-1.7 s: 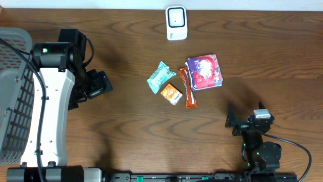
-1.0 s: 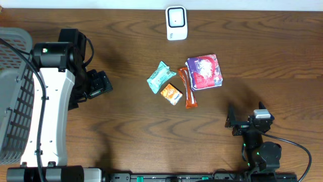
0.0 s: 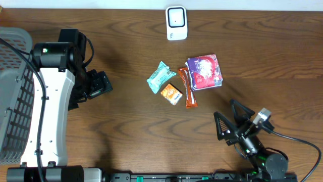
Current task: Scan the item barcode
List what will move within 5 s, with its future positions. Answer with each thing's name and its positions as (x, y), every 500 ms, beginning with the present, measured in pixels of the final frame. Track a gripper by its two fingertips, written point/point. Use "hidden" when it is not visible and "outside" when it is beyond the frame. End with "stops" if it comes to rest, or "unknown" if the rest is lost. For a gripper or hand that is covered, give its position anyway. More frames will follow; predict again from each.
pink and purple packet: (204, 72) (204, 72) (204, 72) (204, 72) (220, 69) (246, 64) (244, 68) (234, 75) (223, 80) (208, 80) (205, 80)
robot's right gripper: (216, 112)/(230, 101) (219, 98)/(240, 95) (209, 65)/(231, 67) (208, 67)/(228, 69) (211, 78)/(211, 78) (259, 65)/(259, 65) (226, 81)/(236, 79) (180, 59)/(205, 55) (255, 65)/(264, 66) (218, 72)/(218, 72) (202, 72)/(213, 75)

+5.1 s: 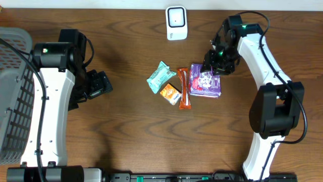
pink and purple packet: (205, 80) (205, 80) (208, 82) (205, 76) (198, 64) (213, 71) (227, 76) (234, 78) stops
robot's right gripper: (201, 71)/(212, 74) (190, 76)/(204, 73) (193, 82)/(208, 80) (202, 77)/(202, 77) (199, 61)/(199, 61) (221, 75)/(226, 79) (234, 69)/(254, 80) (239, 67)/(261, 77) (243, 69)/(266, 77) (245, 65)/(267, 73) (231, 80)/(246, 85)

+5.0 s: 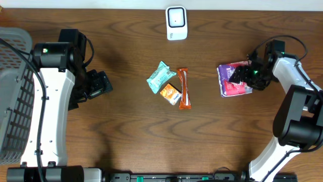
pink and purple packet: (235, 79) (222, 59) (208, 38) (197, 24) (190, 18) (182, 11) (212, 23) (251, 39) (290, 55) (291, 59) (293, 63)
robot's right gripper: (231, 80)/(246, 85) (230, 83)/(232, 84) (215, 72)/(215, 72) (185, 26)/(186, 26) (180, 15)/(181, 16) (182, 10)/(183, 11) (225, 18)/(226, 18) (287, 43)/(288, 44) (296, 58)/(297, 60) (291, 52)/(300, 74) (314, 29)/outside

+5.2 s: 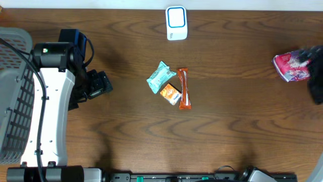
robot's right gripper: (297, 52)/(308, 80) (249, 83)/(270, 103) (195, 93)/(213, 101) (171, 98)/(189, 104) (171, 101)/(190, 107) (171, 101)/(190, 107) (179, 73)/(198, 76) (182, 72)/(202, 74) (173, 85)/(192, 85) (172, 80)/(193, 79) (176, 79)/(188, 79)

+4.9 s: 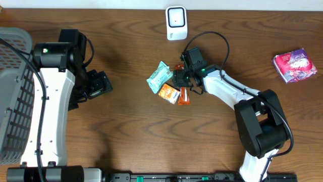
red-orange snack bar: (183, 84) (183, 84) (183, 84) (184, 84) (193, 82) (202, 81) (211, 87) stops
robot's right gripper: (174, 80)/(188, 79) (176, 81)/(188, 80) (176, 82)/(186, 80) (183, 85)/(184, 85) (189, 79)/(189, 79) (199, 82)/(199, 82) (212, 86)/(215, 89) (215, 78)/(234, 85) (207, 83)/(229, 88) (205, 86)/(225, 90) (206, 90)/(221, 92)

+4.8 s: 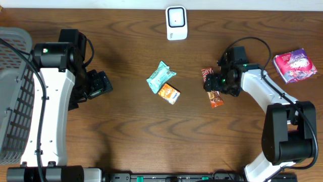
red-orange snack bar: (212, 87) (212, 87) (211, 85) (211, 86) (211, 88) (199, 73) (189, 57) (181, 34) (172, 19) (190, 27) (257, 45)
robot's right gripper: (205, 87)/(223, 89) (207, 87)/(218, 88) (210, 87)/(213, 87) (211, 92)/(211, 92) (212, 89)/(212, 89) (205, 84)/(205, 84) (184, 60)/(184, 60) (182, 17)/(182, 17) (167, 23)/(167, 23) (196, 29)/(196, 29) (258, 48)/(258, 48)

